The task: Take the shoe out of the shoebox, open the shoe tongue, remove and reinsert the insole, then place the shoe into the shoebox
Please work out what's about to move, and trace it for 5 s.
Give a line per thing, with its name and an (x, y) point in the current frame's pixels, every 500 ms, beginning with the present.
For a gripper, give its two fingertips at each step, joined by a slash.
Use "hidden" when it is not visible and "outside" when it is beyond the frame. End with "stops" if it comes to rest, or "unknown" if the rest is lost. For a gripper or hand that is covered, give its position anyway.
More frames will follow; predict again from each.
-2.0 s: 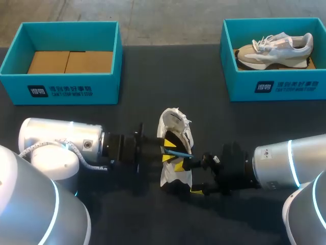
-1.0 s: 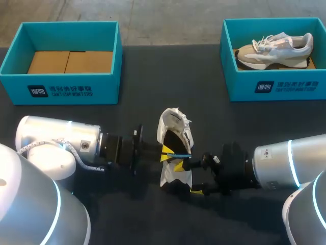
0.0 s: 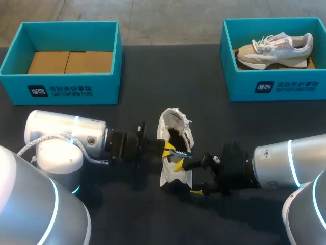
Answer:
robot's left gripper: (175, 149)/(174, 150) (177, 145)/(175, 155) (175, 153)/(175, 155) (173, 155)/(173, 156) (175, 150)/(175, 151) (177, 145)/(175, 155) (175, 152)/(175, 157) (173, 155)/(172, 156) (174, 152)/(174, 153) (174, 149)/(173, 156) (173, 153)/(172, 159)

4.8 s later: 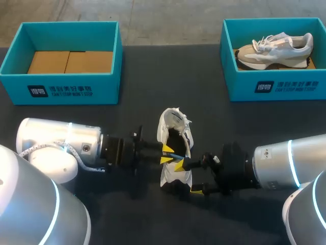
robot's left gripper: (173, 152)/(172, 157) (172, 157)/(172, 157) (170, 155)/(170, 155) (173, 149)/(171, 158) (166, 145)/(163, 154) (163, 140)/(160, 149) (166, 139)/(161, 147) (166, 143)/(164, 144) (168, 143)/(167, 144) (168, 139)/(167, 140) (164, 144)/(164, 144)
robot's right gripper: (175, 170)/(190, 188) (175, 170)/(190, 188) (175, 170)/(190, 188) (175, 170)/(190, 188) (175, 170)/(190, 188) (175, 170)/(190, 188) (183, 168)/(198, 186) (202, 171)/(216, 188) (220, 168)/(234, 185) (227, 167)/(241, 184) (228, 167)/(242, 184)

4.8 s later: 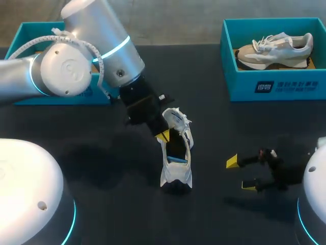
robot's left gripper: (167, 139)/(167, 140) (171, 143)/(170, 143) (171, 153)/(171, 152) (171, 159)/(171, 159) (172, 161)/(172, 161) (172, 158)/(171, 158) (171, 163)/(170, 163) (171, 170)/(170, 170) (175, 173)/(174, 173) (177, 172)/(176, 172) (174, 167)/(173, 167)

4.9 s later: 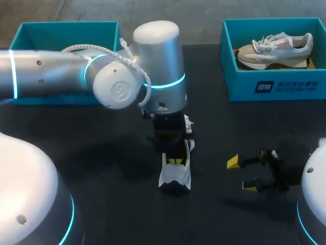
robot's left gripper: (177, 164)/(176, 164) (174, 172)/(173, 171) (179, 174)/(179, 174) (179, 163)/(178, 163) (177, 170)/(176, 170) (182, 169)/(181, 169) (182, 158)/(182, 158) (178, 154)/(177, 154) (183, 154)/(174, 154) (189, 150)/(169, 150) (193, 145)/(165, 146)

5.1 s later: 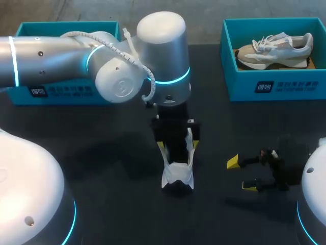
robot's left gripper: (192, 143)/(165, 145) (191, 133)/(164, 136) (189, 121)/(162, 124) (184, 109)/(167, 112) (184, 114)/(173, 115) (179, 119)/(171, 120) (177, 131)/(169, 132) (178, 129)/(170, 130) (176, 143)/(169, 144) (177, 142)/(170, 143) (179, 130)/(171, 132)

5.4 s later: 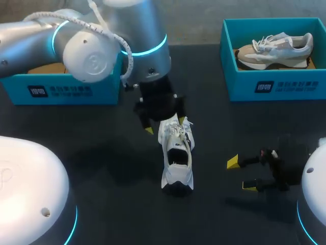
robot's left gripper: (177, 123)/(153, 130) (178, 122)/(148, 127) (183, 125)/(154, 135) (177, 131)/(156, 152) (176, 142)/(164, 167) (176, 152)/(167, 178) (177, 160)/(170, 186) (182, 165)/(177, 190) (182, 168)/(180, 193) (180, 169)/(179, 194) (181, 172)/(180, 194)
robot's right gripper: (228, 167)/(242, 184) (228, 167)/(242, 184) (228, 167)/(242, 184) (228, 167)/(242, 184) (231, 167)/(245, 184) (242, 166)/(256, 183) stops

